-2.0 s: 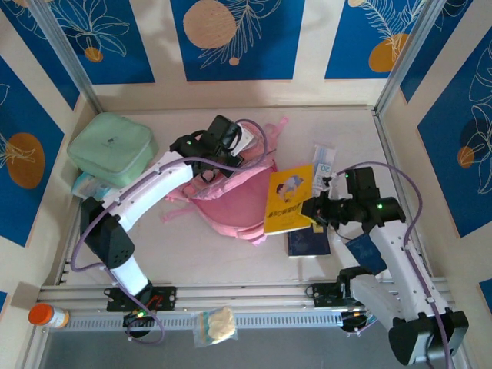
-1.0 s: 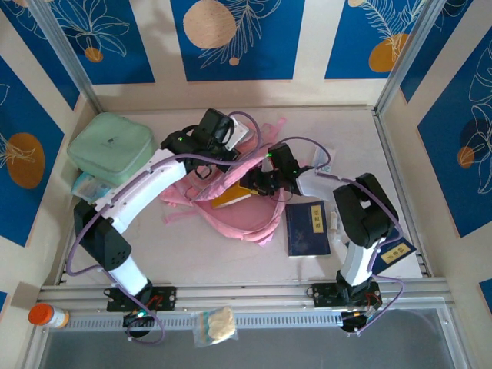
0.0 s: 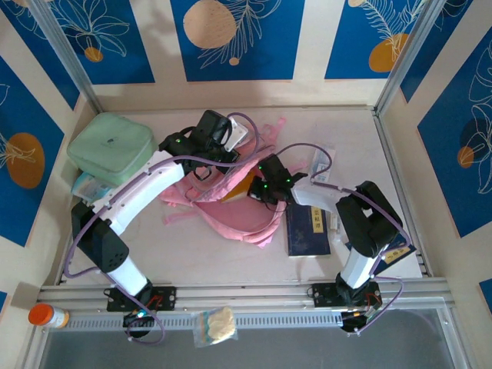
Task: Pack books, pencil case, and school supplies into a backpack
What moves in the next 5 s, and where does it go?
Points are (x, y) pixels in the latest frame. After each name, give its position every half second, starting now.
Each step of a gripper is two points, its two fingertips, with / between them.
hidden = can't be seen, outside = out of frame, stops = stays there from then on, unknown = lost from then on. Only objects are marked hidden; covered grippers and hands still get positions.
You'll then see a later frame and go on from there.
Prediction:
dark navy book with yellow label: (307, 229) (307, 229) (307, 229) (307, 229) (307, 229) (306, 229) (303, 229) (301, 228) stops
pink backpack: (220, 181) (219, 182) (210, 185) (202, 187) stops
left gripper: (232, 165)/(229, 168) (233, 176)/(230, 178) (230, 190)/(224, 197) (251, 206)/(245, 217) (268, 218)/(263, 229) (271, 229)/(266, 239) (275, 232)/(270, 242) (281, 230)/(274, 241) (285, 229)/(278, 241) stops
right gripper: (248, 191)/(251, 195) (262, 193)/(264, 198) (288, 199)/(293, 206) (307, 208)/(317, 222) (308, 217)/(324, 236) (306, 227)/(325, 247) (303, 231)/(324, 250) (301, 230)/(321, 247) (299, 230)/(318, 244) (301, 229)/(316, 241) (302, 228)/(314, 237)

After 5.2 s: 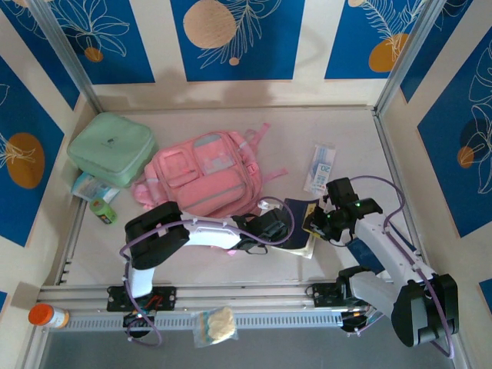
dark navy book with yellow label: (297, 227) (298, 221) (299, 215) (290, 206) (267, 193) (258, 189) (260, 190) (262, 189) (269, 181) (270, 174) (269, 173)
left gripper: (285, 229)/(278, 241) (283, 218)/(278, 231) (281, 208)/(277, 221) (274, 197)/(271, 210) (260, 186)/(256, 197) (253, 184)/(249, 193) (249, 188)/(247, 194) (248, 189)/(247, 193) (253, 180)/(252, 183) (254, 174)/(253, 177) (252, 175)/(251, 178)
right gripper: (303, 228)/(313, 235) (304, 220)/(311, 226) (305, 213)/(309, 217) (297, 204)/(300, 207) (278, 190)/(280, 193) (271, 186)/(273, 189) (273, 190)/(274, 193) (275, 191)/(279, 196) (278, 185)/(291, 200) (278, 179)/(291, 193) (276, 181)/(285, 189)

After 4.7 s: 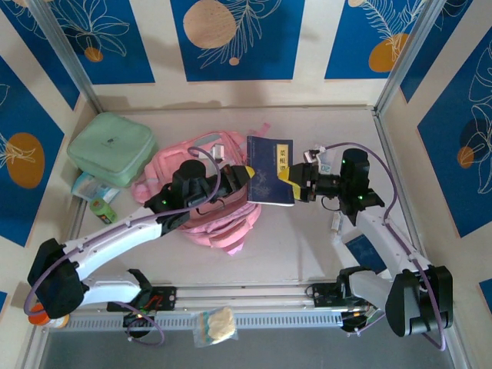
dark navy book with yellow label: (271, 171) (268, 175) (269, 180) (277, 191) (279, 192) (281, 194) (265, 197) (236, 198) (214, 185) (214, 185) hidden
left gripper: (254, 171)/(254, 175) (251, 177)/(250, 182) (248, 185)/(246, 196) (239, 201)/(234, 211) (236, 200)/(232, 208) (233, 199)/(230, 204) (228, 188)/(224, 191) (221, 172)/(217, 175) (218, 169)/(214, 172) (219, 171)/(216, 175) (229, 179)/(225, 185)
right gripper: (278, 176)/(291, 191) (275, 183)/(282, 190) (277, 190)/(279, 194) (284, 199)/(286, 202) (286, 201)/(288, 204) (288, 202)/(290, 205) (272, 204)/(274, 207) (245, 201)/(248, 205) (229, 194)/(231, 198) (235, 212)/(238, 217) (266, 203)/(269, 207)

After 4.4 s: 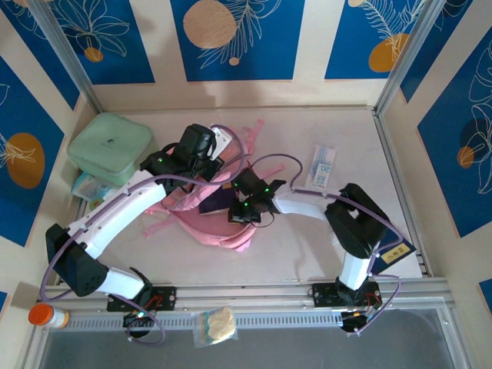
blue book with yellow label: (380, 248) (380, 248) (380, 248) (380, 248) (380, 248) (379, 248) (368, 239) (345, 224) (327, 220) stops
small wrapped eraser: (336, 223) (336, 223) (336, 223) (336, 223) (336, 223) (336, 223) (332, 221) (318, 216) (301, 212) hidden hidden
left gripper: (218, 170)/(214, 173) (227, 177)/(223, 183) (236, 185)/(232, 193) (252, 196)/(247, 207) (280, 212)/(274, 224) (291, 218)/(285, 230) (291, 219)/(285, 232) (290, 218)/(284, 230) (295, 218)/(289, 231) (317, 226)/(311, 238) (326, 228)/(320, 240)
right gripper: (229, 214)/(231, 218) (260, 204)/(263, 209) (291, 195)/(295, 200) (328, 189)/(334, 197) (371, 206)/(379, 220) (385, 221)/(397, 240) (371, 215)/(384, 241) (341, 198)/(354, 229) (320, 196)/(339, 224) (330, 198)/(348, 226) (334, 200)/(352, 228)

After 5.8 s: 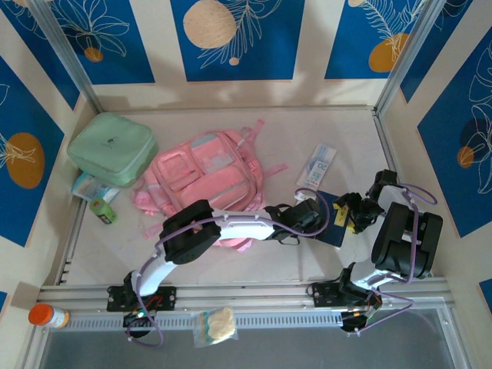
blue book with yellow label: (327, 220) (323, 217) (323, 216) (318, 212) (292, 197) (272, 188) (265, 185) (265, 178) (264, 175) (264, 178) (270, 183)
left gripper: (323, 222)/(317, 234) (319, 220)/(313, 232) (319, 220)/(313, 232) (312, 216)/(306, 228) (282, 201)/(278, 212) (263, 191)/(261, 200) (260, 187)/(259, 191) (260, 181)/(259, 185) (259, 179)/(258, 183) (256, 184)/(254, 191) (250, 193)/(247, 205)
right gripper: (334, 205)/(348, 227) (332, 205)/(344, 225) (334, 207)/(342, 220) (332, 207)/(336, 213) (308, 191)/(311, 196) (289, 183)/(291, 186) (280, 184)/(285, 191) (271, 187)/(285, 201) (268, 188)/(273, 192) (270, 192)/(273, 195) (276, 194)/(278, 197)

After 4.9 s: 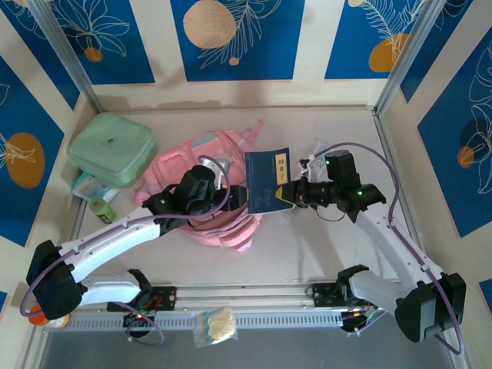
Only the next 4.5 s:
blue book with yellow label: (269, 181) (273, 187) (277, 189) (282, 191) (272, 196) (234, 191) (234, 191) hidden hidden hidden
pink backpack: (201, 186) (201, 186) (201, 186) (202, 183) (211, 188) (217, 190) stops
left gripper: (251, 191)/(249, 203) (243, 204)/(237, 215) (237, 208)/(231, 213) (232, 195)/(228, 199) (228, 181)/(225, 184) (230, 179)/(227, 182) (229, 179)/(226, 182) (234, 179)/(231, 185) (240, 179)/(235, 188) (227, 191)/(224, 202)
right gripper: (275, 193)/(278, 196) (279, 198)/(281, 201) (282, 200)/(285, 203) (287, 201)/(289, 204) (278, 204)/(280, 208) (241, 199)/(243, 202) (255, 201)/(260, 211) (260, 200)/(264, 207) (265, 199)/(268, 204) (264, 216)/(267, 221)

